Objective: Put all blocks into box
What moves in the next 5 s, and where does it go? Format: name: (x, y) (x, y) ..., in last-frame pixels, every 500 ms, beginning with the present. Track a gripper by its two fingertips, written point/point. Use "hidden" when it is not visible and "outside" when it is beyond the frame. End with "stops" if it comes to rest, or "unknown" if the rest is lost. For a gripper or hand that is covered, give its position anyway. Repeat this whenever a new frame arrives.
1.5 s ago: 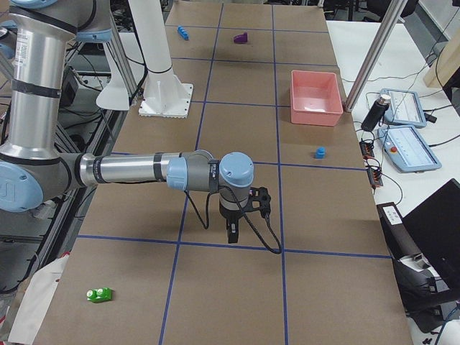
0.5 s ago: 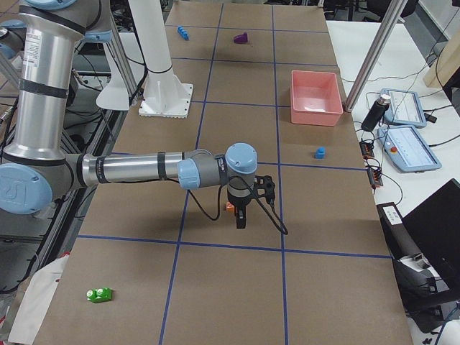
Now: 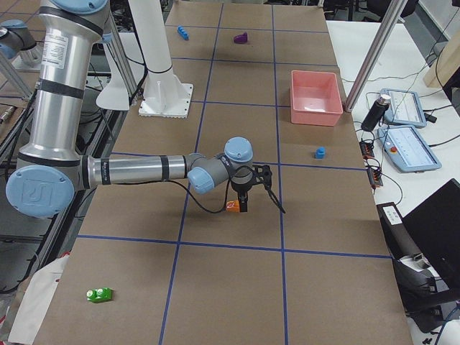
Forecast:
orange block: (233, 206) (233, 206) (233, 206) (238, 198) (253, 179) (290, 137) (309, 110) (311, 98) (308, 106) (307, 109) (307, 109)
robot's left gripper: outside/(256, 1) outside/(255, 1) outside/(255, 2) outside/(255, 2) outside/(255, 2) outside/(256, 2) outside/(256, 4) (263, 0)/(258, 5) (274, 0)/(269, 5) (269, 17)/(263, 21) (252, 28)/(248, 34)
robot's right gripper: (243, 190)/(244, 210) (243, 192)/(243, 210) (240, 200)/(240, 211) (240, 200)/(240, 207) (262, 175)/(262, 182) (298, 134)/(299, 140) (321, 101)/(321, 106) (316, 94)/(316, 99) (311, 94)/(310, 104) (318, 89)/(316, 102) (325, 86)/(323, 99)

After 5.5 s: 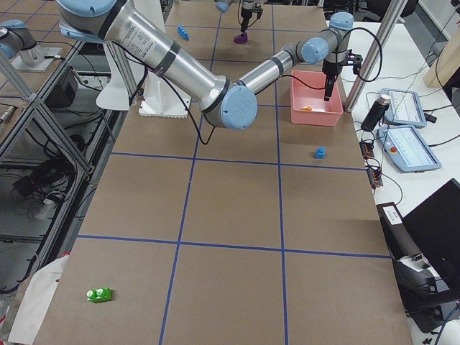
purple block: (241, 38) (245, 38) (249, 38) (259, 38) (284, 41) (299, 58) (309, 74) (303, 90) (302, 92) (302, 92) hidden
small blue block: (320, 152) (320, 152) (320, 152) (320, 152) (320, 152) (320, 152) (320, 152) (320, 152) (320, 152) (320, 152) (328, 139)
robot's left gripper: (245, 32)/(242, 38) (243, 36)/(241, 40) (244, 38)/(243, 41) (261, 38)/(259, 40) (290, 40)/(290, 42) (313, 53)/(313, 56) (310, 72)/(310, 76) (308, 71)/(309, 80) stops
robot's right gripper: (328, 87)/(326, 100) (327, 89)/(326, 102) (327, 90)/(326, 104) (330, 103)/(331, 117) (332, 123)/(334, 137) (327, 135)/(331, 151) (323, 138)/(326, 153) (320, 140)/(323, 154) (317, 146)/(319, 161) (320, 145)/(322, 159) (317, 151)/(318, 159)

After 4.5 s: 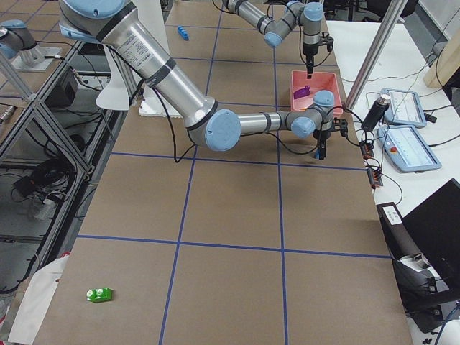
small blue block: (320, 152) (328, 139) (336, 125) (339, 106) (338, 93) hidden hidden hidden hidden hidden hidden
robot's left gripper: (308, 69)/(309, 79) (307, 70)/(308, 80) (307, 71)/(307, 81) (306, 68)/(305, 77) (305, 63)/(303, 72) (289, 52)/(286, 59) (254, 37)/(250, 43) (222, 37)/(216, 44) (205, 32)/(195, 38) (195, 30)/(184, 34) (187, 31)/(176, 35)
robot's right gripper: (320, 145)/(322, 159) (317, 151)/(318, 159) (330, 137)/(330, 142) (340, 103)/(338, 108) (335, 93)/(333, 100) (333, 86)/(330, 99) (329, 89)/(326, 102) (318, 99)/(317, 114) (315, 103)/(313, 117) stops

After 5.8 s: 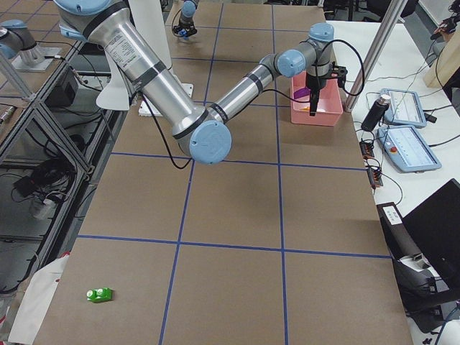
long blue block: (183, 33) (184, 33) (185, 32) (189, 33) (205, 39) (221, 45) (251, 54) (281, 62) (309, 71) (310, 82) (311, 94)
robot's left gripper: (187, 31)/(177, 35) (186, 32)/(177, 36) (183, 35)/(178, 37) (187, 35)/(183, 37) (203, 44)/(200, 46) (223, 49)/(221, 51) (253, 57)/(253, 60) (289, 66)/(290, 69) (307, 72)/(309, 76) (308, 71)/(310, 79) (302, 64)/(303, 72)
robot's right gripper: (313, 101)/(312, 115) (313, 101)/(312, 115) (313, 101)/(312, 116) (312, 102)/(312, 117) (312, 108)/(311, 122) (303, 126)/(305, 142) (281, 154)/(286, 171) (260, 180)/(266, 200) (234, 196)/(237, 217) (213, 206)/(214, 228) (180, 222)/(179, 246)

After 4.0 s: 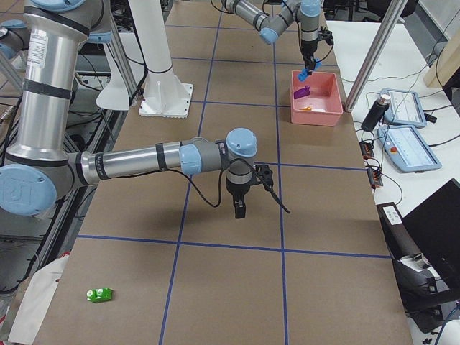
long blue block: (309, 70) (310, 82) (311, 93) (311, 105) stops
green block: (99, 295) (99, 295) (99, 295) (99, 295) (99, 295) (99, 295) (100, 297) (101, 300) (129, 289) (175, 269) (236, 225)
robot's left gripper: (307, 72)/(309, 75) (308, 72)/(311, 79) (302, 65)/(303, 73) (297, 42)/(293, 51) (293, 30)/(287, 38) (292, 29)/(286, 37) (291, 29)/(285, 37) (291, 29)/(285, 36) (290, 28)/(283, 36) (283, 25)/(277, 33) (286, 12)/(281, 20)
robot's right gripper: (235, 195)/(239, 217) (214, 205)/(216, 228) (182, 221)/(181, 245) (144, 246)/(142, 271) (118, 270)/(115, 297) (101, 280)/(97, 307) (98, 279)/(95, 305) (97, 294)/(96, 304) (115, 290)/(115, 300) (171, 265)/(172, 275) (237, 222)/(239, 231)

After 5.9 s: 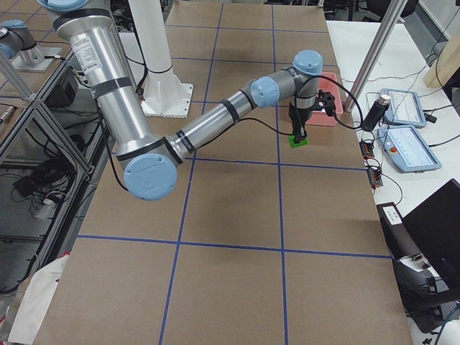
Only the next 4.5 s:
green block: (298, 140) (310, 119) (321, 99) (323, 91) (315, 95) stops
robot's left gripper: outside/(271, 2) outside outside outside outside outside outside outside outside outside
robot's right gripper: (295, 135)/(297, 142) (313, 100)/(313, 105) (325, 89)/(325, 94) (320, 82)/(320, 86) (313, 72)/(312, 83) (317, 73)/(317, 84) (325, 95)/(328, 108) (323, 145)/(329, 163) (286, 195)/(290, 219) (243, 214)/(243, 239)

